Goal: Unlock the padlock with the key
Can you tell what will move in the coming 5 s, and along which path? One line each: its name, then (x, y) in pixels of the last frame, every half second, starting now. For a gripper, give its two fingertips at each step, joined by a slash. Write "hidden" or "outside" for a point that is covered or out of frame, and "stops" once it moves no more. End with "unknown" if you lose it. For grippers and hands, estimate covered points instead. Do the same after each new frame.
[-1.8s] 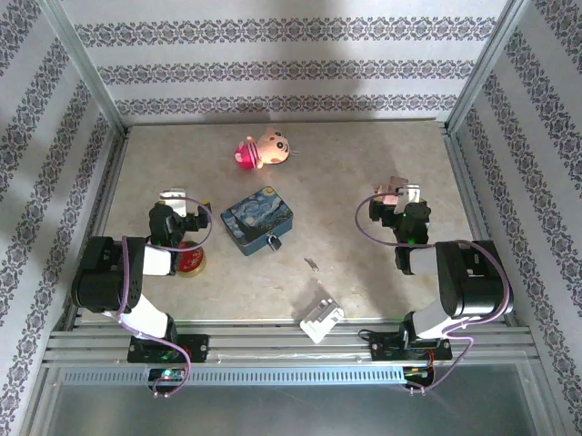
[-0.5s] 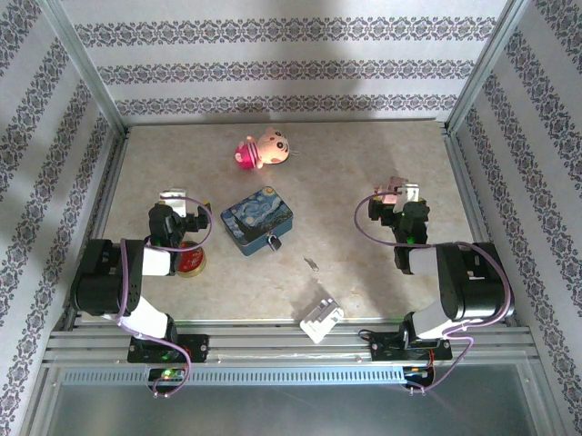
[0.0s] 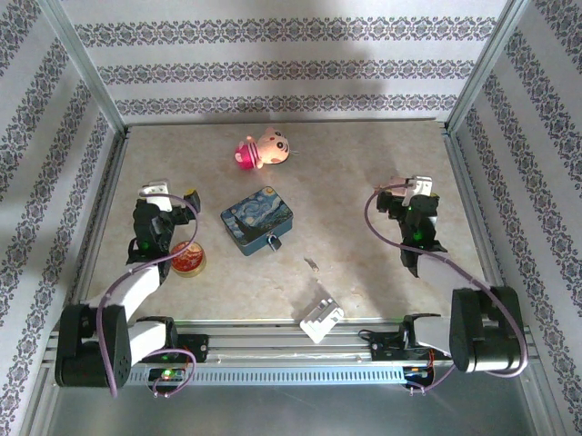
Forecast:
small silver key: (311, 264) (311, 264) (311, 264) (311, 264) hidden hidden hidden (316, 238) (316, 223) (310, 220) (306, 220)
robot's left gripper: (158, 193)/(190, 190) (187, 182)/(220, 185) (216, 189)/(248, 193) (209, 192)/(241, 192) (207, 194)/(239, 194) (205, 196)/(238, 195) (205, 196)/(238, 195) (207, 190)/(239, 188) (246, 181)/(273, 188) (287, 202)/(299, 208) (301, 209)/(307, 213)
robot's right gripper: (387, 189)/(420, 193) (378, 203)/(407, 207) (353, 235)/(375, 237) (325, 261)/(338, 260) (309, 267)/(318, 265) (309, 271)/(318, 268) (314, 266)/(314, 266) (319, 246)/(319, 246) (321, 228)/(321, 228) (314, 223)/(314, 223) (310, 223)/(310, 223)

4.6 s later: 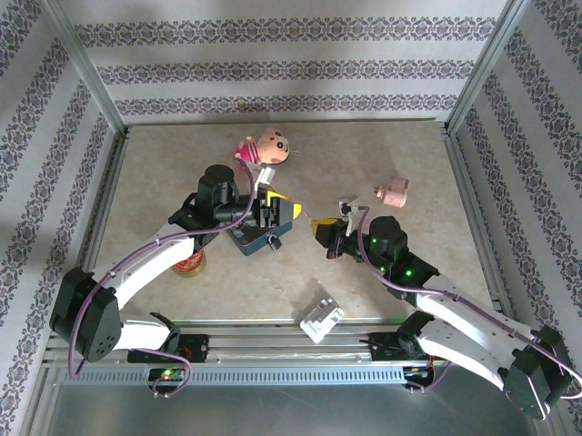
small silver key: (309, 221) (305, 220) (301, 220) (296, 220) (296, 221) (296, 221) (296, 221) (318, 223) (336, 232) stops
robot's left gripper: (291, 202)/(300, 208) (304, 209)/(309, 213) (309, 211)/(309, 211) (301, 211)/(301, 211) (301, 217)/(301, 217) (301, 217)/(301, 217) (300, 213)/(301, 215) (265, 193)/(289, 201) (269, 230)/(300, 233) (266, 236)/(294, 234) (261, 241)/(286, 239)
robot's right gripper: (313, 224)/(313, 224) (310, 224)/(310, 224) (309, 224)/(310, 223) (304, 227)/(311, 220) (297, 228)/(300, 222) (298, 226)/(299, 223) (298, 225)/(298, 225) (318, 226)/(318, 226) (339, 236)/(339, 236) stops

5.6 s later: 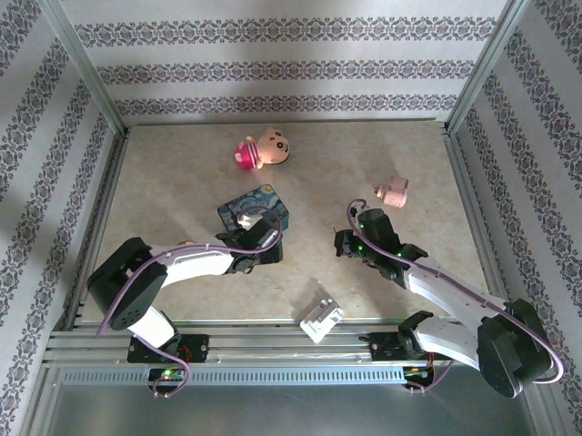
small silver key: (336, 233) (333, 231) (330, 229) (328, 228) (326, 227) (326, 226) (326, 226) (327, 231) (330, 246) (328, 254) (320, 253)
blue painted tin box: (254, 218) (252, 212) (251, 206) (251, 203) (251, 202) (252, 199) (252, 197) (252, 198) (258, 207) (272, 212) (276, 212)
robot's left gripper: (248, 251)/(274, 249) (241, 233)/(270, 230) (242, 228)/(269, 225) (245, 226)/(267, 225) (247, 225)/(263, 224) (250, 222)/(264, 221) (252, 219)/(260, 218) (254, 219)/(262, 219) (265, 233)/(273, 231) (287, 237)/(294, 235) (292, 237)/(299, 233)
robot's right gripper: (337, 238)/(337, 238) (335, 236)/(335, 236) (331, 234)/(331, 234) (327, 231)/(327, 231) (327, 232)/(327, 232) (327, 230)/(327, 230) (327, 230)/(327, 230) (328, 234)/(328, 234) (333, 253)/(333, 253) (329, 257)/(329, 257) (322, 260)/(322, 260)

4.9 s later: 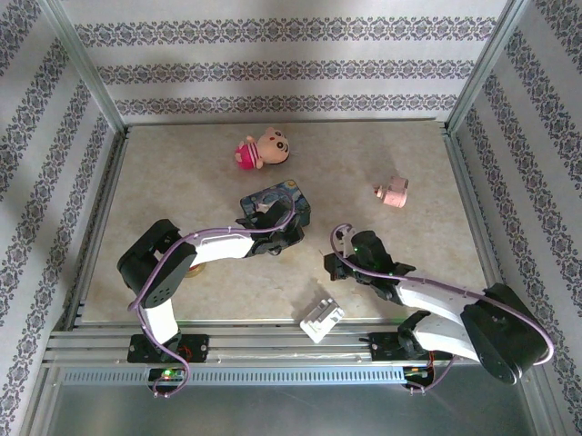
small silver key: (323, 254) (308, 248) (302, 247) stops
robot's right gripper: (324, 259)/(324, 259) (310, 251)/(310, 251) (303, 251)/(303, 251) stops

